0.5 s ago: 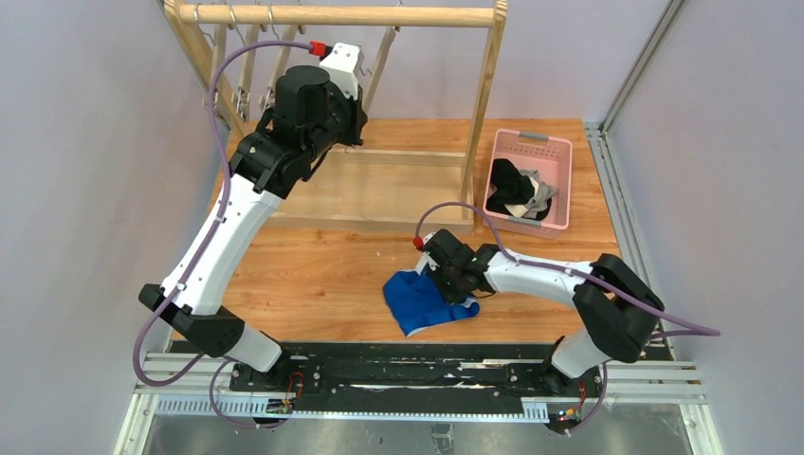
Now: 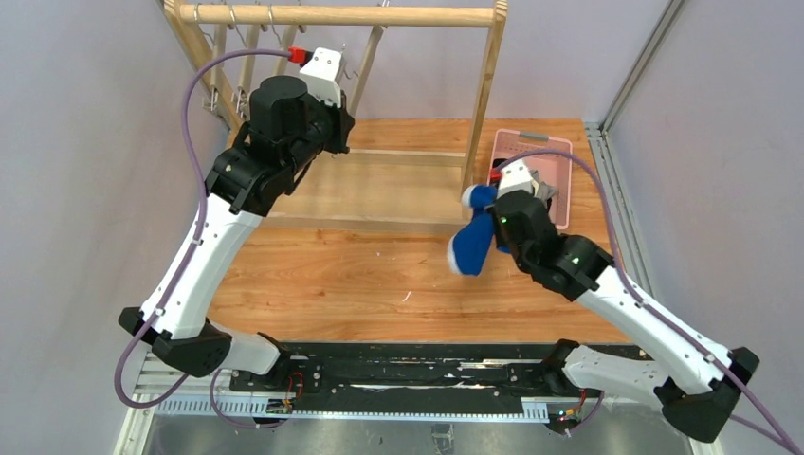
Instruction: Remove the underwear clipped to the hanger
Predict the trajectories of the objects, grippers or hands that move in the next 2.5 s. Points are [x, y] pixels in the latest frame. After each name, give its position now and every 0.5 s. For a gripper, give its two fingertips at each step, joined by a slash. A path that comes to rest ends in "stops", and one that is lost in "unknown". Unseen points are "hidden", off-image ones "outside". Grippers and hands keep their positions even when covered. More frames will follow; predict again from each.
blue underwear: [477, 231] [505, 208] [530, 188] [533, 192] [537, 190] [539, 190]
wooden clip hanger: [361, 75] [352, 67] [343, 61] [338, 64] stops
robot's left gripper: [350, 118]/[351, 118] [350, 83]/[351, 83] [346, 73]/[349, 73] [309, 87]/[353, 92] [305, 114]/[347, 124] [283, 171]/[324, 183]
robot's right gripper: [503, 215]/[505, 214] [573, 175]/[575, 175] [562, 169]/[564, 169] [537, 177]/[559, 176] [544, 160]/[575, 160] [565, 175]/[601, 180]

